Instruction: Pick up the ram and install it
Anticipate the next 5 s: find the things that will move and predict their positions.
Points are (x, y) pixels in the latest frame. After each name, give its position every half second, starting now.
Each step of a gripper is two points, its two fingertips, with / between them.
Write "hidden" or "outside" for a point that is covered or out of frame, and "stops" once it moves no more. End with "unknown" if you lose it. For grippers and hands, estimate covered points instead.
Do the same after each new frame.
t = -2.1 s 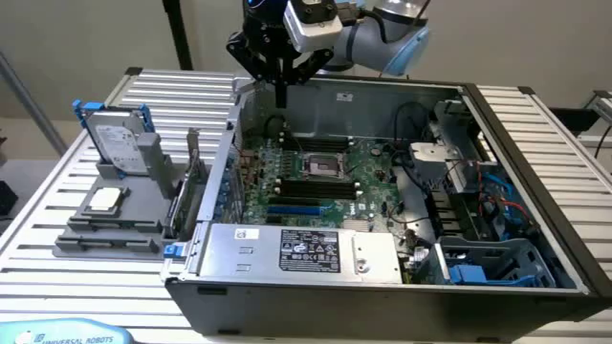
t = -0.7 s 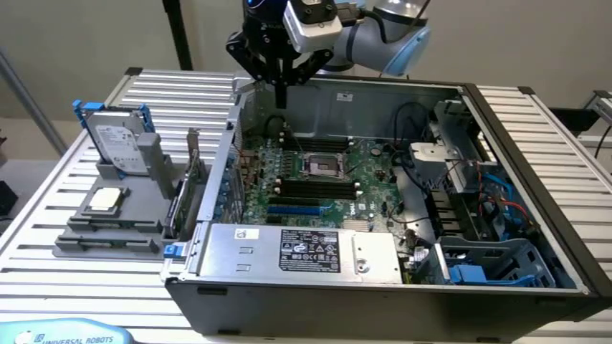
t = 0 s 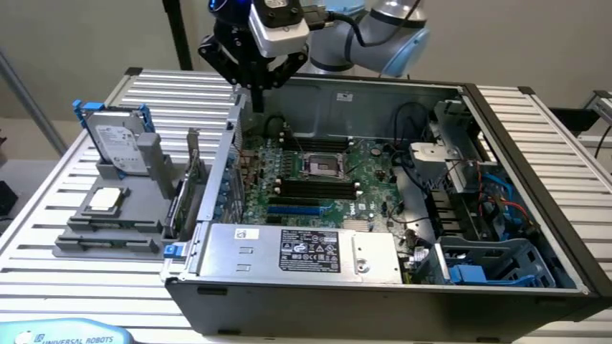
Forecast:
gripper: (260, 107)/(259, 107) (243, 109)/(242, 109) (225, 112)/(224, 112) (207, 114)/(206, 114) (188, 117)/(188, 117) (169, 120)/(169, 120) (150, 123)/(149, 123) (130, 126)/(129, 126) (109, 129)/(109, 129) (89, 133)/(88, 133) (75, 136)/(75, 136)

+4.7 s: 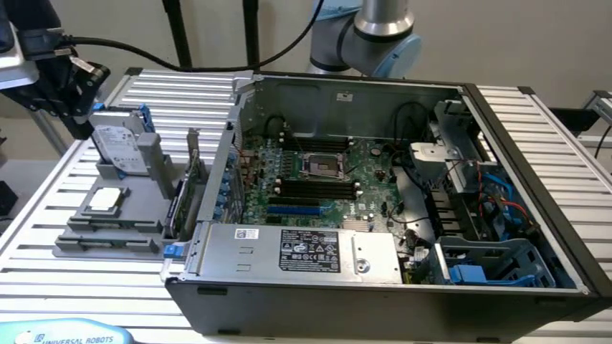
gripper: (82, 134)/(82, 134) (71, 137)/(70, 137) (63, 139)/(62, 139) stops

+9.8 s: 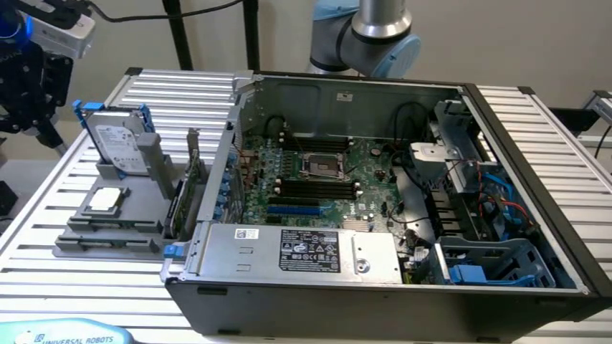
gripper: (53, 141)/(52, 141) (52, 142)/(52, 142) (52, 143)/(52, 143) (52, 144)/(52, 144) (52, 146)/(52, 146) (54, 151)/(54, 152) (61, 157)/(60, 158) (66, 163)/(66, 163) (72, 167)/(70, 170) (77, 171)/(71, 180) (80, 177)/(73, 186)

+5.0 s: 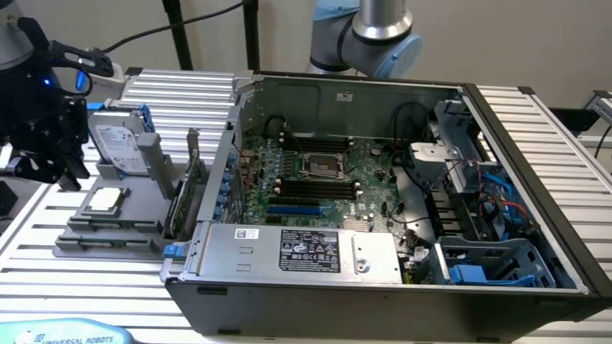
gripper: (80, 177)/(73, 186) (85, 179)/(73, 196) (87, 184)/(76, 201) (90, 189)/(79, 206) (92, 193)/(81, 210) (94, 198)/(84, 215) (96, 202)/(86, 219) (99, 207)/(89, 224) (101, 212)/(91, 229) (103, 216)/(93, 232) (105, 219)/(96, 236)

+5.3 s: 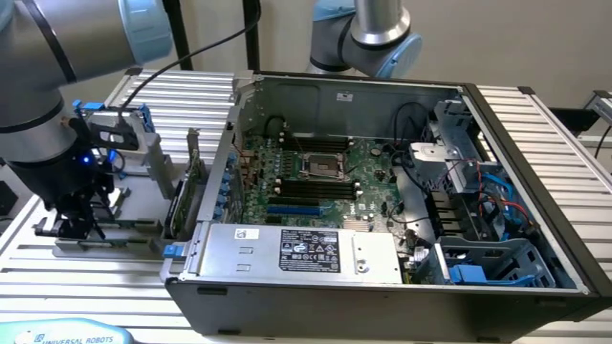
gripper: (106, 221)/(97, 238) (107, 223)/(98, 240) (107, 225)/(99, 242) (107, 228)/(100, 245) (108, 231)/(101, 247) (109, 233)/(102, 250) (110, 233)/(103, 250) (111, 233)/(104, 250) (111, 233)/(104, 249) stops

